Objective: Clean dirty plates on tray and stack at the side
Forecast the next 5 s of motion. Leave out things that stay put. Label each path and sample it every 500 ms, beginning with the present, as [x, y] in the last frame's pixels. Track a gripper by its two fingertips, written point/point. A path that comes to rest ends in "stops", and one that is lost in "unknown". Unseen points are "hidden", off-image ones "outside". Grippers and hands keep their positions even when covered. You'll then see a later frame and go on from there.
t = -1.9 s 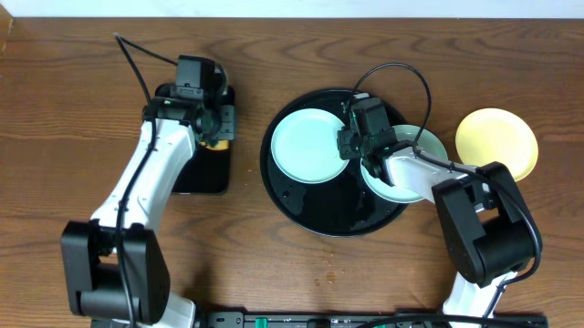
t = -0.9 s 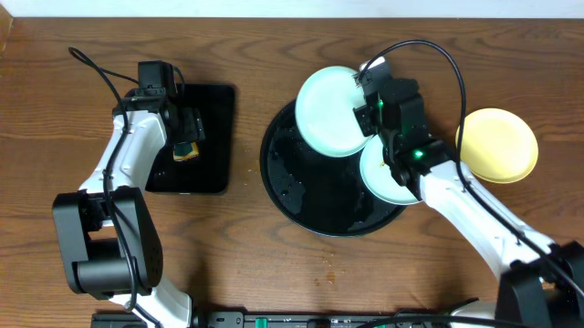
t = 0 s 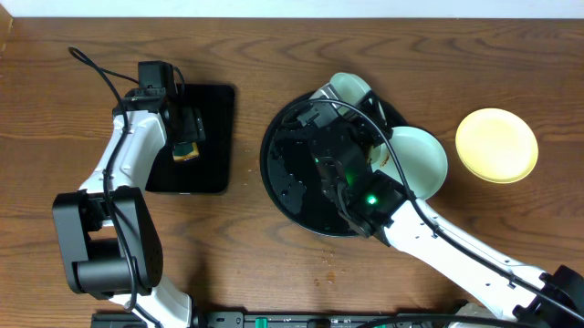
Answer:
mint green plate: [343, 111] [345, 119] [401, 110] [508, 121] [503, 139] [496, 142] stops
mint green plate: [403, 165] [403, 165] [403, 165] [403, 165] [403, 165] [403, 165] [403, 165] [403, 165] [397, 160] [390, 154] [379, 150]
robot's right gripper: [373, 96]/[373, 96] [374, 104]/[374, 104] [431, 103]/[431, 103] [573, 139]/[573, 139] [557, 136]/[579, 155] [459, 159]/[477, 167] [444, 171]/[464, 176] [438, 175]/[448, 178] [438, 180]/[451, 183] [437, 169]/[437, 169] [405, 136]/[405, 136]

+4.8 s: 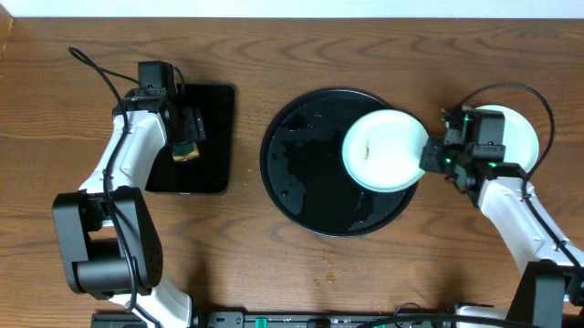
mint green plate: [385, 150] [371, 148] [356, 146] [345, 145] stops
robot's left gripper: [158, 137]/[193, 131] [158, 137]/[193, 131] [157, 137]/[193, 131] [157, 137]/[193, 131] [161, 132]/[196, 126] [169, 142]/[201, 137] [178, 136]/[191, 133] [182, 145]/[201, 142] [177, 133]/[204, 128] [178, 131]/[204, 126] [188, 144]/[193, 143]
robot's right gripper: [426, 147]/[426, 147] [393, 131]/[393, 131] [372, 138]/[389, 132] [378, 140]/[389, 137] [380, 141]/[383, 140] stops

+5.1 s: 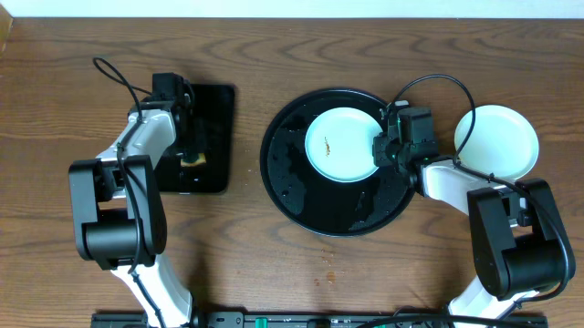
yellow and green sponge: [193, 156] [192, 157] [192, 157] [187, 133] [178, 111] [176, 111] [173, 115] [224, 106] [285, 128] [318, 139] [328, 140]
robot's left gripper: [185, 149]/[198, 147] [184, 156]/[200, 153] [186, 140]/[194, 138] [185, 112]/[188, 111] [169, 82]/[171, 82] [166, 83]/[168, 82] [168, 97]/[170, 96] [219, 79]/[221, 79] [305, 120]/[307, 120] [332, 122]/[334, 123] [316, 124]/[339, 128]
robot's right gripper: [379, 139]/[384, 139] [379, 139]/[384, 138] [378, 139]/[384, 138] [370, 140]/[388, 137] [366, 139]/[391, 136] [366, 139]/[391, 136] [372, 139]/[390, 137] [381, 136]/[381, 136] stops

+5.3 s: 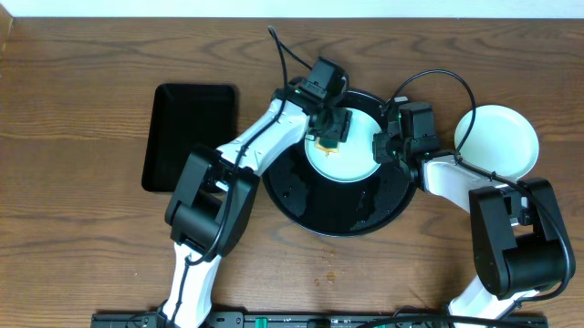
yellow and green sponge: [328, 142] [327, 143] [324, 144] [323, 144] [323, 145] [332, 149] [322, 136] [272, 90] [202, 134] [183, 152] [179, 153]
mint green plate: [345, 145] [345, 145] [345, 145] [345, 145] [345, 145] [345, 145] [345, 145] [345, 145] [347, 140] [353, 118] [352, 113]
robot's left gripper: [321, 122]/[346, 128] [322, 127]/[329, 129] [316, 132]/[320, 134] [317, 136]/[319, 136] [318, 139]/[320, 139] [324, 145]/[325, 146] [343, 159]/[344, 160] [279, 77]/[281, 77] [193, 127]/[194, 127] [172, 143]/[180, 140] [159, 147]/[191, 136]
robot's right gripper: [381, 136]/[381, 136] [381, 136]/[381, 136] [381, 136]/[381, 136] [381, 136]/[381, 136] [381, 136]/[381, 136] [381, 136]/[381, 136] [381, 136]/[381, 136] [375, 139]/[386, 137] [380, 135]/[380, 135] [395, 98]/[395, 98] [379, 91]/[379, 91]

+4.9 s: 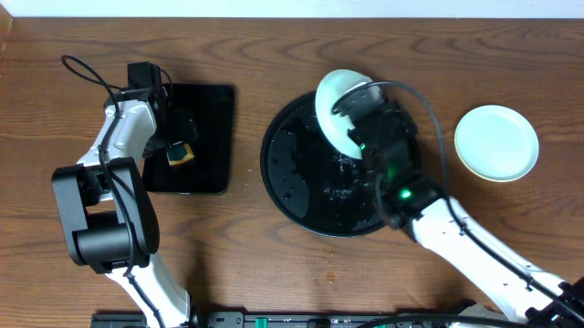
mint green plate: [350, 114] [358, 108] [364, 106] [396, 109] [454, 123] [525, 144] hidden [580, 169] stops
robot's right gripper: [381, 93]/[381, 93] [388, 93]/[388, 93] [397, 92]/[397, 92] [417, 104]/[417, 104] [551, 126]/[551, 126] [565, 129]/outside [511, 127]/[543, 144] [545, 149]/[565, 162] outside outside outside

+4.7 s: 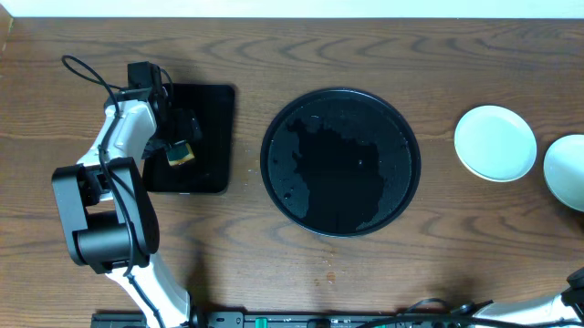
mint green plate: [581, 173] [580, 171] [579, 168] [578, 165] [578, 164] [578, 165] [579, 167] hidden [533, 123] [498, 135] [495, 143]
robot's right gripper: outside outside outside outside outside outside outside outside [545, 136]/[545, 136] [526, 123]/[564, 148] [436, 142]/[483, 142]

